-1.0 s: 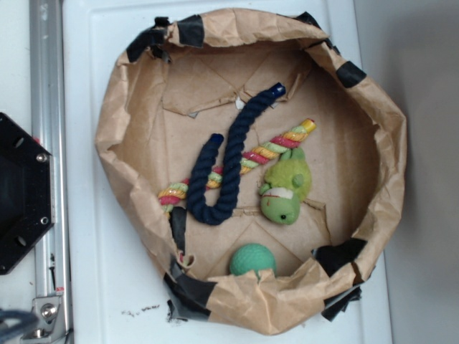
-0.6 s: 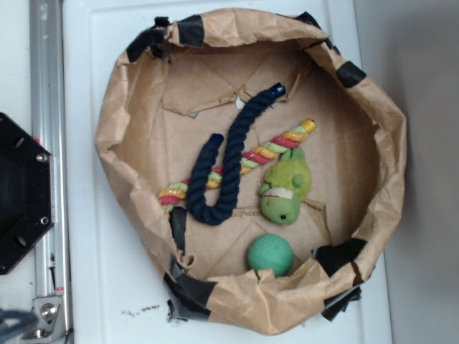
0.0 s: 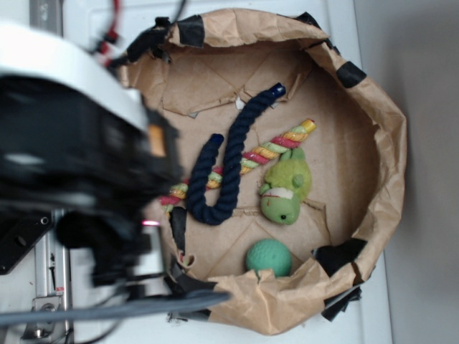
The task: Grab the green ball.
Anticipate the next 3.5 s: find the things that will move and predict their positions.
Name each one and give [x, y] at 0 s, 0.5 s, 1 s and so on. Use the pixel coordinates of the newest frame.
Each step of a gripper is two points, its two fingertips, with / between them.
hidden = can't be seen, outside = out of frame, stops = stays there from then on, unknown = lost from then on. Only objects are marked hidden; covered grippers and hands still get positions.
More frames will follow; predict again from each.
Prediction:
green ball: [268, 262] [271, 260] [269, 262] [271, 261] [273, 267] [260, 263] [224, 214] [218, 119]
black robot gripper: [82, 176]/[156, 176] [185, 189]/[256, 189] [229, 193]/[296, 185] [244, 229]/[306, 213] [255, 259]/[308, 240] [241, 266]/[281, 257] [204, 215]/[245, 211] [197, 122]/[240, 112]

